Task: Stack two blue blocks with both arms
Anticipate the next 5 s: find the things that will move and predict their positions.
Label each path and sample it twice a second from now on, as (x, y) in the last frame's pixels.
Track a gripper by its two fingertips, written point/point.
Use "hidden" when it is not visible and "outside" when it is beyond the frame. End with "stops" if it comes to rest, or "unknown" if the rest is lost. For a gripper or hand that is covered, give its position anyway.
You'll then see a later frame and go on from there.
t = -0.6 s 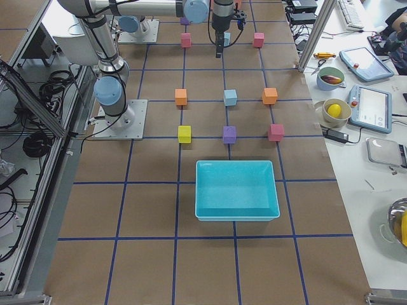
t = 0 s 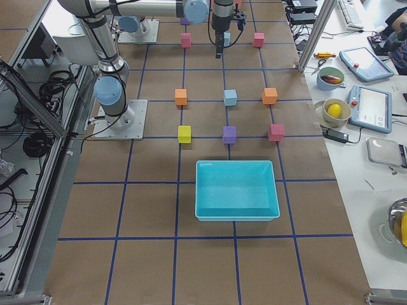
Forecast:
light blue block: (230, 97) (230, 97) (230, 97) (230, 97) (230, 97) (230, 97) (230, 97) (231, 96) (235, 85) (240, 74) (243, 64)
robot's left gripper: outside outside outside outside outside outside/(219, 4) (230, 3)/(229, 11) (231, 17)/(230, 25) (228, 27)/(227, 36) (224, 33)/(223, 41) (224, 35)/(224, 41)
robot's right gripper: (218, 45)/(218, 58) (218, 45)/(219, 58) (220, 53)/(220, 65) (231, 68)/(232, 80) (232, 80)/(235, 92) (231, 86)/(234, 98) (230, 90)/(233, 102) (231, 93)/(233, 100) (244, 77)/(245, 84) (249, 65)/(248, 71) (245, 61)/(244, 67)

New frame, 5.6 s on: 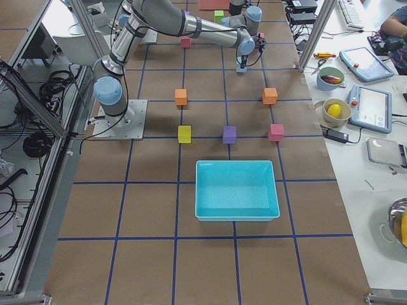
robot's left gripper: (232, 29)/(232, 33) (235, 24)/(235, 29) (236, 24)/(236, 29) (242, 28)/(243, 33) (244, 44)/(245, 49) (242, 53)/(242, 58) (241, 55)/(242, 60) (243, 48)/(244, 57) (242, 14)/(242, 23) outside outside
robot's right gripper: (243, 61)/(242, 68) (244, 59)/(242, 69) (248, 55)/(246, 66) (243, 52)/(242, 64) (229, 50)/(228, 62) (226, 48)/(224, 61) (224, 47)/(222, 59) (218, 47)/(216, 60) stops

